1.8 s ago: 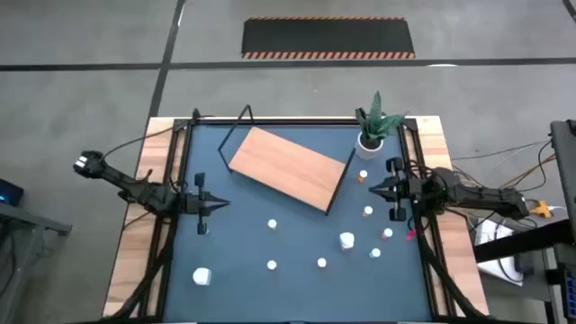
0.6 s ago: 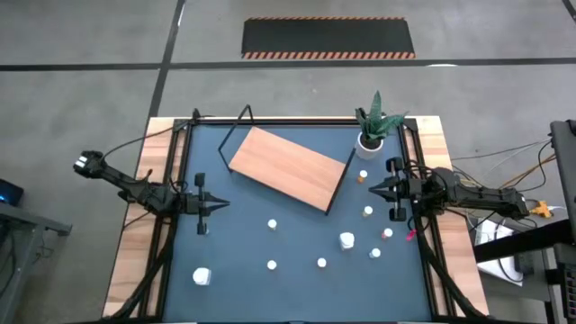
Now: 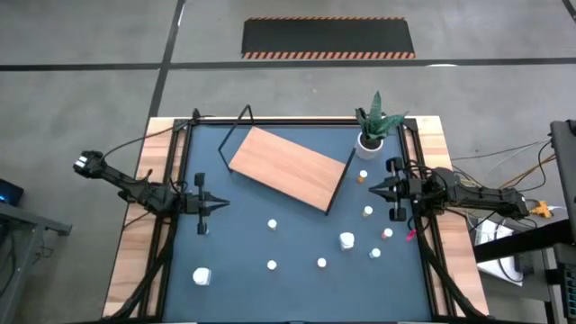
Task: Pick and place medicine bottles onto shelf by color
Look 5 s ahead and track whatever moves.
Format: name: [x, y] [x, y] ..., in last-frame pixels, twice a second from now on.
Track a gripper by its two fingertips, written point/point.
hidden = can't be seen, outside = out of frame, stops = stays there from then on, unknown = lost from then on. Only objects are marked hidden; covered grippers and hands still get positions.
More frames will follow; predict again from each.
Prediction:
robot's left gripper: [231, 204]/[231, 205] [231, 205]/[231, 205] [226, 196]/[226, 197] [209, 189]/[209, 189] [207, 183]/[207, 183] [219, 182]/[219, 182] [266, 203]/[266, 203] [292, 226]/[292, 227] [275, 220]/[275, 220] [277, 215]/[280, 226] [275, 216]/[278, 230]
robot's right gripper: [364, 192]/[364, 192] [364, 192]/[364, 192] [364, 192]/[364, 192] [364, 191]/[364, 191] [372, 178]/[372, 178] [370, 167]/[370, 167] [358, 168]/[358, 168] [360, 176]/[360, 176] [361, 175]/[361, 175] [360, 173]/[360, 173] [359, 170]/[359, 170]

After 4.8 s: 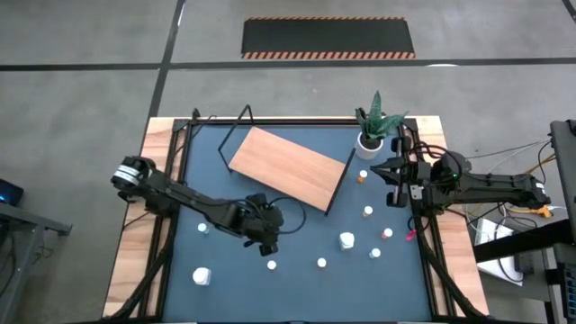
robot's left gripper: [275, 216]/[279, 231] [272, 214]/[276, 229] [272, 216]/[275, 229] [272, 220]/[274, 228] [273, 220]/[274, 226] [264, 184]/[267, 190] [245, 159]/[250, 163] [243, 156]/[248, 160] [242, 157]/[248, 160] [242, 157]/[248, 160] [238, 159]/[246, 163]

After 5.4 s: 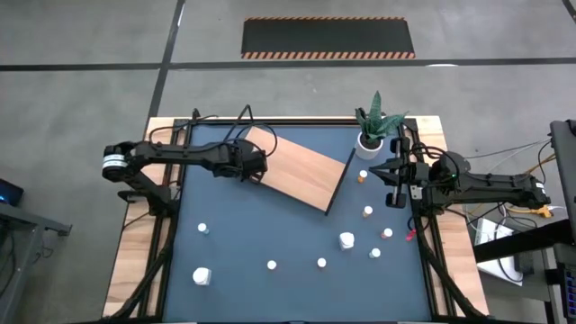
robot's left gripper: [239, 161]/[247, 165] [244, 153]/[249, 157] [244, 157]/[245, 158] [243, 159]/[244, 159] [242, 159]/[242, 160] [241, 158]/[242, 159] [266, 159]/[266, 159] [287, 203]/[287, 204] [283, 214]/[283, 215] [276, 215]/[276, 216] [262, 210]/[262, 210]
robot's right gripper: [358, 171]/[358, 171] [358, 171]/[358, 171] [358, 171]/[358, 171] [358, 171]/[358, 171] [358, 171]/[358, 171] [358, 171]/[358, 171] [358, 171]/[358, 171] [356, 174]/[356, 174] [357, 180]/[356, 175] [342, 195]/[341, 189] [364, 193]/[365, 190]

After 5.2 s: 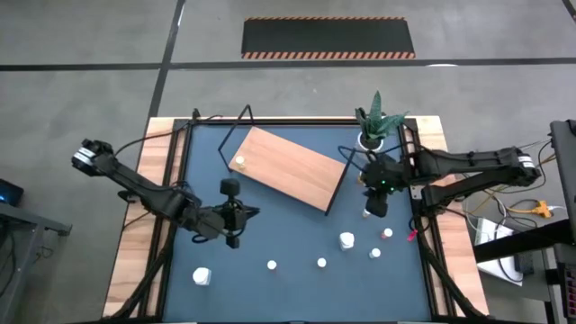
orange medicine bottle: [362, 176] hidden hidden hidden hidden hidden hidden hidden [351, 148] [330, 149] [304, 155]
robot's right gripper: [361, 194]/[363, 187] [352, 178]/[359, 169] [358, 176]/[368, 171] [359, 174]/[369, 170] [357, 176]/[367, 171] [359, 175]/[365, 173] [360, 175]/[365, 173] [371, 163]/[376, 160] [359, 150]/[363, 146] [326, 146]/[329, 141] [301, 153]/[303, 147]

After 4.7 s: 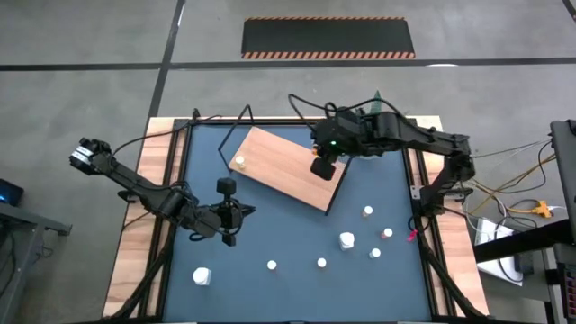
orange medicine bottle: [317, 149] [296, 159] [279, 169] [269, 175] hidden hidden hidden hidden hidden [256, 170] [256, 170]
robot's left gripper: [255, 208]/[255, 209] [246, 209]/[246, 210] [240, 203]/[240, 204] stops
robot's right gripper: [314, 147]/[317, 141] [294, 156]/[296, 150] [278, 165]/[280, 159] [261, 175]/[262, 169] [256, 175]/[256, 169] [258, 175]/[258, 170] [257, 176]/[258, 170] [252, 174]/[253, 168] [255, 167]/[256, 161] stops

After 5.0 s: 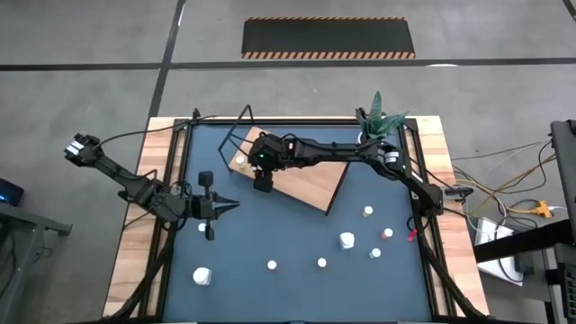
robot's right gripper: [254, 169]/[257, 158] [263, 164]/[264, 156] [261, 159]/[261, 158] [260, 162]/[260, 162] [265, 162]/[265, 162] [269, 199]/[269, 199] [296, 241]/[296, 241] [332, 253]/[339, 247] [339, 245]/[350, 237] [342, 244]/[353, 236] [339, 237]/[348, 226]

